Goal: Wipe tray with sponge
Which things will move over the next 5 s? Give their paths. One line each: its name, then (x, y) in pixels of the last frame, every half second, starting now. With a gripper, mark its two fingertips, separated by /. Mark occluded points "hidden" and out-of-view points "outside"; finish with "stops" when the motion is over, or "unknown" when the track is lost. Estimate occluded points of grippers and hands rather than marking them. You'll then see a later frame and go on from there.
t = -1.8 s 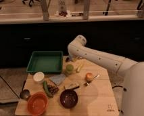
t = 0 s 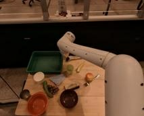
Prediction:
robot's right gripper: (63, 53)/(63, 53) (62, 53)/(61, 52) (60, 52)/(60, 52) (59, 52)/(58, 52) (58, 53)/(57, 52) (59, 53)/(58, 53) (60, 53)/(59, 52) (60, 52)/(59, 52) (60, 53)/(59, 52) (56, 54)/(55, 53) (53, 55)/(52, 55)

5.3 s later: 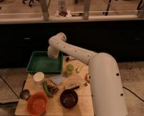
blue sponge: (54, 56) (52, 57) (52, 59) (54, 61) (54, 63) (55, 64) (55, 64) (54, 63) (51, 64) (47, 64) (50, 65)
robot's right gripper: (52, 57)/(51, 57) (49, 59)/(48, 59) (50, 61)/(49, 61) (51, 64)/(50, 64) (51, 66)/(51, 66) (52, 67)/(51, 67) (52, 67)/(52, 66) (51, 65)/(51, 65) (47, 65)/(46, 65) (45, 67)/(45, 67) (49, 68)/(48, 68)

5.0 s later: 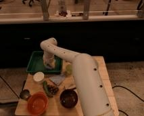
blue sponge: (50, 65) (54, 63) (54, 63) (50, 64) (49, 66) (52, 65) (55, 64) (52, 64) (50, 65) (50, 67) (52, 65)
robot's right gripper: (49, 68)/(48, 68) (52, 67)/(51, 66) (52, 66)/(52, 65) (48, 67)/(47, 67) (46, 70)/(45, 70) (52, 70)/(51, 70) (53, 67)/(53, 67) (50, 67)/(50, 67) (48, 69)/(48, 68) (48, 71)/(48, 71) (53, 69)/(52, 69)

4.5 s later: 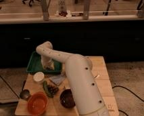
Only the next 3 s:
blue sponge: (50, 67) (52, 65) (54, 64) (51, 64) (48, 66) (51, 66) (53, 65)
robot's right gripper: (48, 71)/(48, 71) (53, 69)/(52, 69) (53, 67)/(52, 67) (48, 68)/(48, 68) (47, 70)/(46, 70) (51, 70)/(50, 70) (53, 68)/(52, 68)

